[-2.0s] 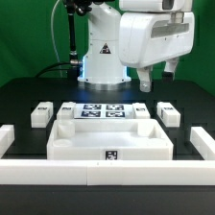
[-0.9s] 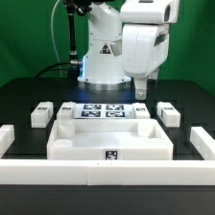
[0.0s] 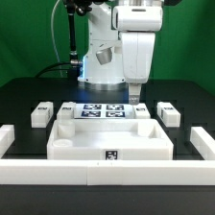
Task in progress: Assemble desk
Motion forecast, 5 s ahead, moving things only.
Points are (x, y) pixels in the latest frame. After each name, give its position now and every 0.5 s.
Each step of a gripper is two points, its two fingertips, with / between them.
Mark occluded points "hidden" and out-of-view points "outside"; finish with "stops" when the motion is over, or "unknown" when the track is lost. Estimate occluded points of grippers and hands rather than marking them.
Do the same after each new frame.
white square tabletop: (110, 140) (110, 140) (110, 140) (110, 140) (110, 142) (117, 143) (125, 144) (143, 147) stops
gripper: (134, 102)/(132, 95) (128, 112)/(125, 104) (125, 129)/(122, 118) (125, 135)/(122, 123) (123, 130)/(123, 128) (123, 129)/(123, 128) (133, 131)/(133, 130) (151, 136)/(151, 134) (152, 138)/(150, 132) (152, 124)/(152, 114) (158, 109)/(164, 101)

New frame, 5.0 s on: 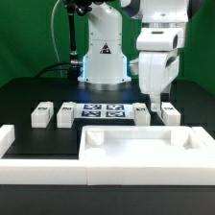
white table leg: (169, 114) (169, 114) (169, 114) (169, 114) (169, 114) (169, 114) (169, 114) (169, 114) (169, 114) (169, 113) (170, 105)
gripper: (158, 109)/(164, 101) (153, 107)/(172, 102) (151, 107)/(179, 103) (159, 105)/(189, 104) (158, 105)/(187, 105) (154, 104)/(183, 106) (157, 107)/(186, 105) (162, 111)/(190, 110) (161, 115)/(189, 115) (166, 116)/(179, 116) (166, 98)/(179, 97)

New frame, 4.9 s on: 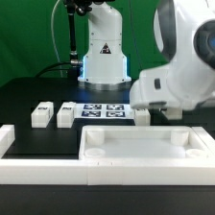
white table leg: (170, 106) (172, 100) (178, 95) (181, 86) (184, 80) (187, 78) (192, 82) (194, 84) (200, 91) (207, 99) (209, 106)
gripper: (166, 103)/(179, 103) (168, 104)/(181, 102) (172, 93)/(186, 92) (172, 86)/(187, 84) (176, 77)/(191, 75) (179, 64)/(195, 62) (180, 66)/(196, 64) (186, 69)/(202, 68) (196, 77)/(212, 75) (196, 79)/(213, 77) (201, 89)/outside

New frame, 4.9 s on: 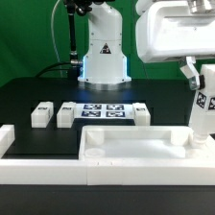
white table leg: (210, 104) (207, 113) (207, 114) (205, 116) (203, 118) (201, 118) stops
gripper: (202, 87)/outside (200, 96)/outside (200, 96)/outside (196, 100)/(212, 98) (195, 102)/(211, 100) (192, 101)/(208, 100) (182, 95)/outside (186, 74)/outside (185, 83)/outside (187, 85)/outside (185, 93)/outside

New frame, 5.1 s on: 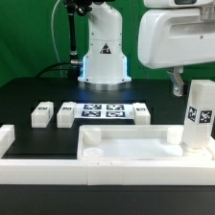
white square tabletop: (141, 147) (142, 147) (145, 146) stops
gripper: (185, 94)/outside (194, 92)/(209, 90) (193, 92)/(212, 91) (191, 91)/(210, 91) (191, 91)/(207, 92) (197, 91)/(206, 93) (194, 89)/outside (188, 92)/outside (185, 93)/outside (190, 96)/outside (193, 96)/(213, 93)

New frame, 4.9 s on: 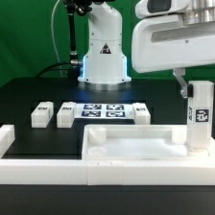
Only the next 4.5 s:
white table leg: (200, 118) (200, 118) (200, 119) (203, 120) stops
gripper: (193, 96)/(213, 93) (190, 96)/(210, 95) (190, 96)/(207, 96) (197, 96)/(204, 98) (200, 97)/(205, 100) (190, 97)/outside (192, 93)/outside (190, 96)/outside (188, 98)/outside (196, 97)/(213, 95)

